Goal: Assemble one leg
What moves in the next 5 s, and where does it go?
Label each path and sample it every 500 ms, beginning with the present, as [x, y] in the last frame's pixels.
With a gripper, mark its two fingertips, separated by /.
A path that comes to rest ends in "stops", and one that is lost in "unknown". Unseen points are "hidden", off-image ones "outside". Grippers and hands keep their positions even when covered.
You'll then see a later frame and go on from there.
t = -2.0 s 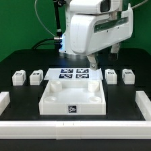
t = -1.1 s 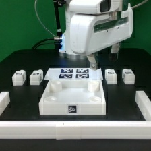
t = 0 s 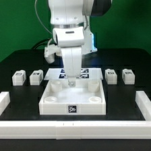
white square tabletop: [73, 97] [71, 98] [71, 98] [72, 100] [82, 102] [95, 103] [110, 108] stops
gripper: [72, 86]/[70, 78] [73, 89]/[74, 80] [74, 91]/[76, 82] [75, 87]/[75, 86] [75, 87]/[75, 86] [85, 90]/[85, 89] [104, 95]/[104, 94] [104, 96]/[103, 93] [104, 100]/[102, 89] [106, 96]/[105, 85] [119, 69]/[129, 63]

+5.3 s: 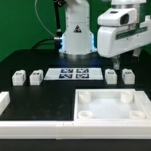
white table leg with markers: [128, 76] [128, 76] [128, 76] [128, 76] [128, 76] [128, 76] [129, 76] [129, 70] [127, 60] [125, 49] [127, 49]
gripper: [120, 68]/[134, 63] [124, 75]/[145, 73] [123, 72]/[144, 71] [123, 73]/[143, 71] [122, 74]/[142, 73] [121, 76]/[140, 76] [127, 76]/[135, 76] [127, 76]/[135, 76] [120, 57]/[129, 56] [116, 53]/[126, 50] [118, 48]/[129, 47]

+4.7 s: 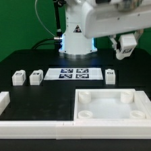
white table leg with markers: [126, 46] [127, 51] [130, 61] [135, 75] [144, 88] [141, 92] [139, 98] [138, 101] stops
gripper: [120, 48]/[132, 45] [117, 50]/[130, 49] [122, 63]/[135, 62] [125, 63]/[138, 62] [137, 87]/[150, 85] [134, 91]/[147, 89] [131, 99]/[144, 96] [130, 101]/[144, 98] [123, 102]/outside [122, 93]/outside [126, 91]/outside

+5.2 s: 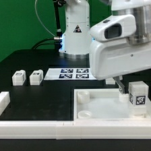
gripper: [129, 92]/outside [123, 100]/outside [128, 97]/[147, 94] [133, 95]/[146, 98] [138, 94]/[143, 100] [133, 93]/outside [126, 96]/outside [132, 96]/outside [136, 95]/[147, 99] [140, 94]/[147, 99] [128, 95]/outside

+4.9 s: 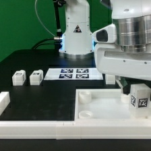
gripper: [130, 94]/outside [124, 99]/outside [131, 98]/[149, 97] [134, 96]/[146, 99] [139, 95]/[142, 101] [142, 96]/[141, 102] [134, 95]/outside [128, 98]/outside [134, 98]/[146, 101] [139, 97]/[143, 102] [142, 96]/[141, 104]

